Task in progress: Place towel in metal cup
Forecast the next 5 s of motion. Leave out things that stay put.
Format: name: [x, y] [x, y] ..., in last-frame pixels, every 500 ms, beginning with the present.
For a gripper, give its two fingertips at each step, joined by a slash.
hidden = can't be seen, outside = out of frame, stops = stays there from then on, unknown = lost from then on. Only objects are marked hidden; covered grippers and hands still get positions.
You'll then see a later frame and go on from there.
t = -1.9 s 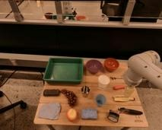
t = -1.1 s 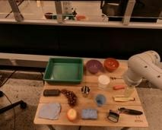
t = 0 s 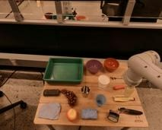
robot's right gripper: [126, 95]/[122, 77] [126, 95]/[122, 77] [124, 97]/[119, 78] [111, 98]/[105, 80] [101, 101]/[91, 83] [101, 101]/[91, 83] [95, 103]/[85, 85] [75, 105]/[62, 89] [71, 107]/[57, 91] [69, 108]/[56, 92] [60, 111]/[46, 98]

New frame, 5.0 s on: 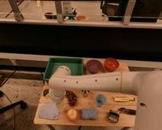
grey-blue towel: [50, 111] [50, 111] [50, 111] [50, 111] [50, 111] [50, 111] [50, 111] [50, 111] [49, 110] [48, 108] [48, 105]
robot's right gripper: [60, 111]/[46, 98] [57, 113]/[42, 101] [55, 115]/[40, 103] [56, 114]/[41, 103] [57, 115]/[42, 104] [56, 116]/[42, 105] [56, 116]/[42, 106] [57, 116]/[44, 107] [53, 113]/[48, 110] [51, 113]/[48, 111] [50, 108]/[47, 106]

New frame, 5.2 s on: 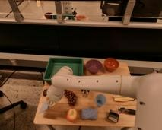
grey-blue towel: [49, 104] [58, 95] [66, 90] [66, 90] [69, 90] [75, 90] [77, 90] [77, 91] [78, 89] [80, 88] [82, 88]
robot's right gripper: [50, 106]/[47, 103] [59, 96]/[56, 93] [68, 92]/[65, 89] [68, 92]/[65, 89] [69, 92]/[67, 89] [79, 92]/[77, 89] [78, 92]/[76, 89] [78, 92]/[76, 89] [80, 91]/[78, 88] [82, 90]/[80, 86] [82, 89]/[80, 85]

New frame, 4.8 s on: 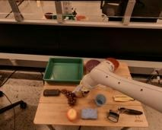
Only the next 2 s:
grey-blue towel: [80, 88] [84, 87] [83, 88] [83, 89] [85, 89]
robot's right gripper: [82, 89]/[80, 86] [85, 88]/[83, 85] [87, 91]/[86, 87] [85, 92]/[83, 88] [87, 92]/[85, 89]

